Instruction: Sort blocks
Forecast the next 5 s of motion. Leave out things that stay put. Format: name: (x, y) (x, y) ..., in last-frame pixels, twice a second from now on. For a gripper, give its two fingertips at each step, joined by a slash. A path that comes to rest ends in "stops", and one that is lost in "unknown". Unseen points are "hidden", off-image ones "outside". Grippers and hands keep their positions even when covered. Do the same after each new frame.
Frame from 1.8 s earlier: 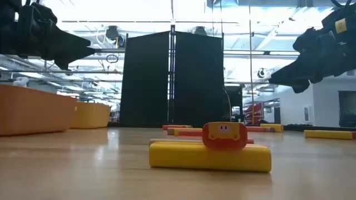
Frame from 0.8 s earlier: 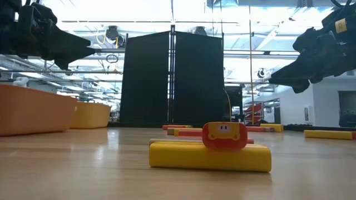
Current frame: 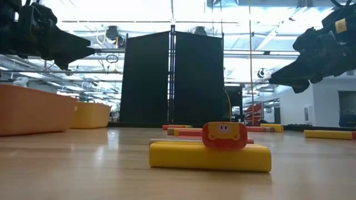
robot's left gripper: (94, 52)/(90, 46) (94, 52)/(90, 46) (94, 52)/(90, 46) (94, 52)/(90, 46) (94, 50)/(90, 41) (95, 50)/(90, 40) (111, 33)/(106, 23) (158, 10)/outside (198, 27)/(191, 11) (235, 54)/(210, 47) (245, 107)/(207, 115)
robot's right gripper: (271, 78)/(269, 82) (271, 78)/(269, 82) (271, 78)/(269, 82) (266, 51)/(263, 57) (265, 47)/(262, 52) (258, 50)/(256, 56) (234, 42)/(232, 48) (220, 32)/(217, 39) (261, 70)/(255, 76) (263, 69)/(258, 76) (270, 76)/(265, 83)

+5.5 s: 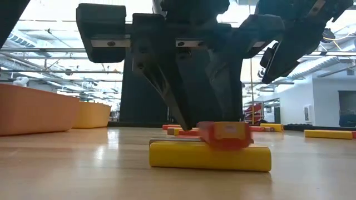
red block with cartoon face: (224, 134) (223, 134) (221, 105) (195, 45) (110, 49) (52, 71) hidden hidden hidden hidden hidden
robot's left gripper: (227, 121)/(186, 128) (220, 132)/(182, 139) (213, 133)/(193, 137) (187, 49)/(174, 47) (102, 55)/(96, 51) (37, 77)/(42, 76) (24, 84)/(32, 83) (16, 84)/(27, 82) (48, 79)/(54, 71) (118, 57)/(121, 48) (165, 91)/(165, 92)
robot's right gripper: (270, 76)/(265, 83) (270, 76)/(265, 83) (270, 76)/(265, 83) (274, 81)/(269, 87) (274, 81)/(267, 85) (267, 73)/(257, 77) (262, 74)/(254, 78) (260, 75)/(252, 78) (257, 71)/(250, 76) (246, 61)/(240, 66) (252, 80)/(249, 83)

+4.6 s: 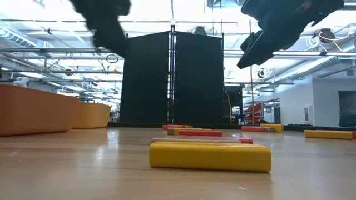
red rectangular block: (174, 127) (174, 127) (174, 127) (174, 127) (174, 127) (176, 95) (165, 53) (132, 37) (64, 65) (33, 81) hidden
robot's left gripper: (128, 57)/(130, 50) (168, 96)/(168, 97) (174, 114)/(171, 117) (173, 126)/(169, 128) (170, 127)/(168, 128) (171, 105)/(171, 105) (162, 51)/(161, 49) (123, 39)/(122, 36) (55, 66)/(58, 65) (25, 83)/(30, 84) (26, 83)/(33, 84)
robot's right gripper: (243, 62)/(238, 67) (254, 82)/(250, 85) (254, 84)/(251, 86) (255, 85)/(251, 86) (255, 84)/(251, 86) (252, 82)/(249, 84) (247, 77)/(243, 79) (247, 77)/(243, 79) (239, 72)/(236, 74) (227, 67)/(224, 68) (209, 45)/(209, 48)

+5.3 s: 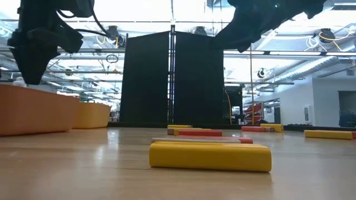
red rectangular block: (200, 134) (200, 134) (200, 134) (200, 134) (200, 134) (189, 123) (162, 96) (134, 68) (61, 65) hidden hidden
robot's left gripper: (30, 83)/(36, 85) (115, 67)/(121, 62) (186, 87)/(187, 81) (197, 122)/(200, 123) (194, 132)/(196, 136) (194, 132)/(195, 134) (184, 89)/(185, 89) (126, 70)/(126, 67) (50, 64)/(53, 64) (28, 65)/(34, 66) (31, 66)/(40, 67)
robot's right gripper: (209, 45)/(209, 49) (227, 69)/(226, 72) (262, 92)/(260, 94) (262, 91)/(260, 94) (258, 88)/(256, 91) (258, 88)/(256, 91) (258, 88)/(256, 91) (256, 87)/(255, 90) (255, 86)/(253, 89) (255, 86)/(253, 89) (252, 84)/(250, 86)

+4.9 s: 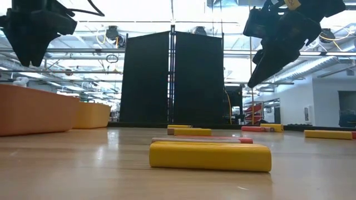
red rectangular block: (349, 135) (349, 135) (349, 135) (349, 135) (349, 135) (349, 135) (349, 135) (321, 116) (267, 80) (213, 44) (198, 39)
robot's left gripper: (26, 65)/(36, 67) (102, 50)/(108, 43) (149, 14)/(150, 7) (149, 27)/(150, 18) (147, 14)/(144, 3) (147, 12)/(143, 1) (147, 12)/(143, 2) (147, 13)/(143, 3) (147, 16)/(143, 6) (149, 19)/(145, 8) (170, 20)/(169, 8)
robot's right gripper: (252, 84)/(250, 86) (252, 83)/(250, 86) (303, 97)/(300, 100) (345, 103)/(340, 103) (344, 115)/(340, 114) (338, 129)/(334, 128) (339, 137)/(335, 135) (343, 136)/(339, 135) (290, 112)/(289, 112) (209, 36)/(208, 41) outside

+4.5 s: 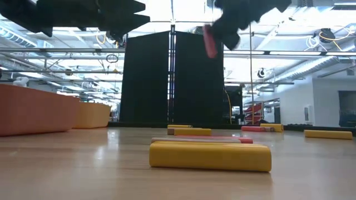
red rectangular block: (210, 41) (198, 39) (186, 36) (175, 23) (168, 16) (164, 19) (161, 24) (131, 39) (54, 76) (37, 82) hidden
robot's left gripper: (149, 18)/(146, 7) (171, 21)/(170, 8) (171, 33)/(171, 23) (172, 34)/(171, 24) (171, 33)/(171, 23) (171, 33)/(171, 26) (171, 32)/(172, 29) (136, 50)/(135, 45) (32, 87)/(37, 84) (22, 89)/(33, 85) (56, 84)/(64, 75)
robot's right gripper: (206, 31)/(205, 36) outside (181, 18)/(180, 24) (173, 13)/(173, 18) (169, 9)/(170, 15) (166, 14)/(167, 19) (167, 14)/(169, 22) (206, 35)/(206, 44) (216, 57)/(213, 64) (216, 57)/(214, 64) (219, 51)/(217, 61)

